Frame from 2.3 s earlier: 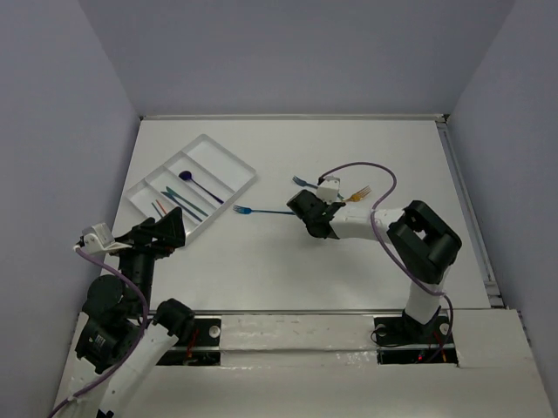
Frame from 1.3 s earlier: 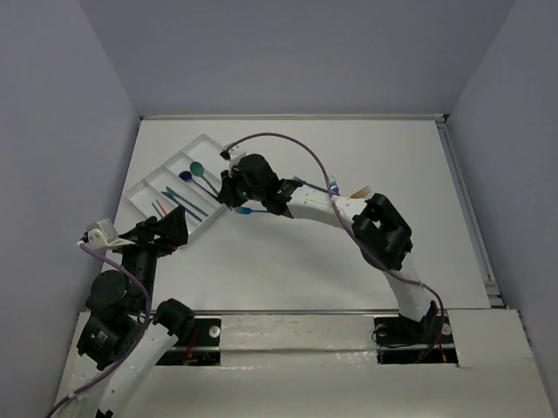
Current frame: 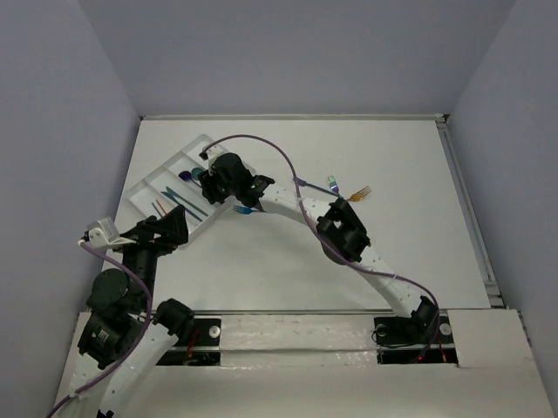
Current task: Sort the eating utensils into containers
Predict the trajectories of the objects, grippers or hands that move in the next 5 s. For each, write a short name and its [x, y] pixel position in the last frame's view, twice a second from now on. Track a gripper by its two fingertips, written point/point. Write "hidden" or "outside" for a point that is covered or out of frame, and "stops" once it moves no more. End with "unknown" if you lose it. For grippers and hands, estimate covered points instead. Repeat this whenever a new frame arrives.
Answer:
shiny blue fork: [267, 211] [267, 211] [267, 211] [266, 209] [252, 190] [239, 171] [221, 148] [219, 154] [221, 164] [221, 169] [221, 169]
right gripper: [209, 201]/[215, 192] [240, 204]/[245, 196] [274, 214]/[272, 202] [266, 216]/[264, 207] [252, 195]/[253, 189] [238, 175]/[241, 171] [222, 151]/[225, 149] [218, 155]/[222, 152] [222, 167]/[225, 164] [242, 184]/[248, 180] [313, 187]/[323, 187]

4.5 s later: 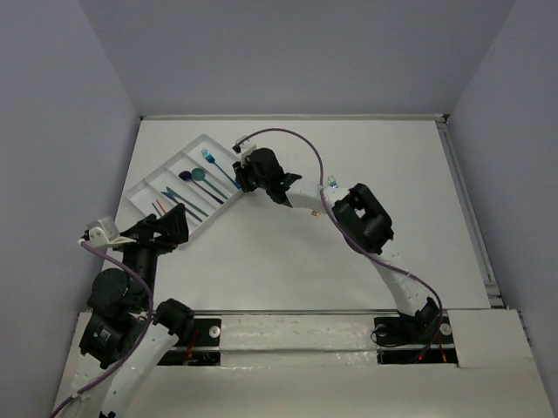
gold fork: [342, 201] [342, 201] [342, 201] [342, 201] [345, 197] [347, 202] [345, 211] [344, 217] [341, 214] [328, 198] [315, 183]
right gripper: [237, 184]/[243, 179] [312, 186]/[322, 186] [326, 203]/[337, 202] [331, 210]/[328, 202] [334, 208]/[328, 199] [337, 216]/[331, 210] [339, 224]/[331, 220] [340, 228]/[332, 225] [338, 224]/[334, 221] [326, 210]/[326, 209] [314, 196]/[318, 196]

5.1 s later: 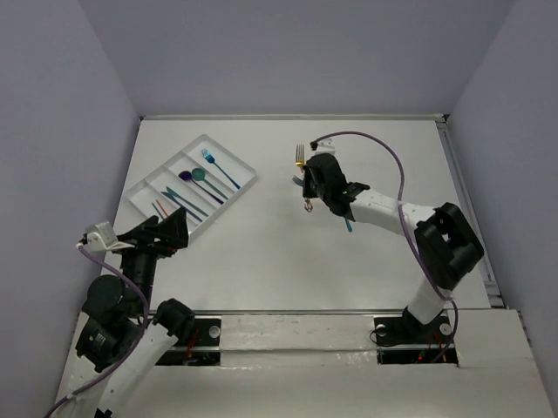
gold fork: [304, 178] [249, 156] [226, 155] [225, 165] stops
dark blue matte fork: [318, 187] hidden hidden hidden hidden [318, 187] [318, 187] [315, 188] [305, 180] [244, 159] [229, 158]
right gripper: [303, 192]/[308, 192] [250, 166]/[253, 164] [227, 162]/[231, 160] [223, 168]/[230, 164] [251, 175]/[259, 170] [296, 181]/[303, 176] [317, 189]/[322, 183] [313, 189]/[317, 185] [303, 180]/[307, 178] [241, 159]/[245, 156] [226, 157]/[229, 154]

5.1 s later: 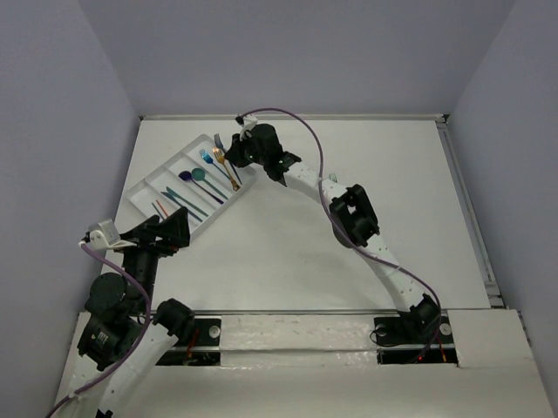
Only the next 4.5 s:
iridescent fork: [341, 204] [341, 204] [341, 204] [341, 204] [337, 201] [276, 159] [233, 148] [221, 156] [216, 172] [219, 172]
right gripper: [226, 158]/[229, 155] [258, 166]/[265, 165] [296, 176]/[305, 176] [333, 205]/[343, 204] [334, 200]/[340, 200] [274, 160]/[278, 159] [231, 148]/[235, 146] [219, 156]/[224, 153] [216, 169]/[224, 166] [221, 171]/[232, 177]

